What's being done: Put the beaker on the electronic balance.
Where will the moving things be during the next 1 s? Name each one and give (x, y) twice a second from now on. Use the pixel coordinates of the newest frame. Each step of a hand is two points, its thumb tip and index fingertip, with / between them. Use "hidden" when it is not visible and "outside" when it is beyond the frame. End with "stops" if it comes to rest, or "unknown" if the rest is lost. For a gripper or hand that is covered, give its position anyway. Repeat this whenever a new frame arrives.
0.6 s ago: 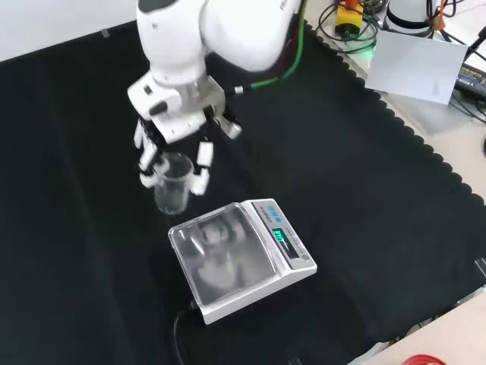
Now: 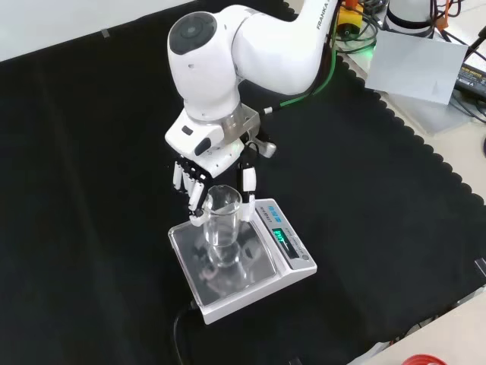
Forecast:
clear glass beaker: (222, 216) (222, 229) (226, 229)
white robot hand: (245, 217)/(199, 221) (244, 230)/(197, 236) (251, 227)/(174, 235)

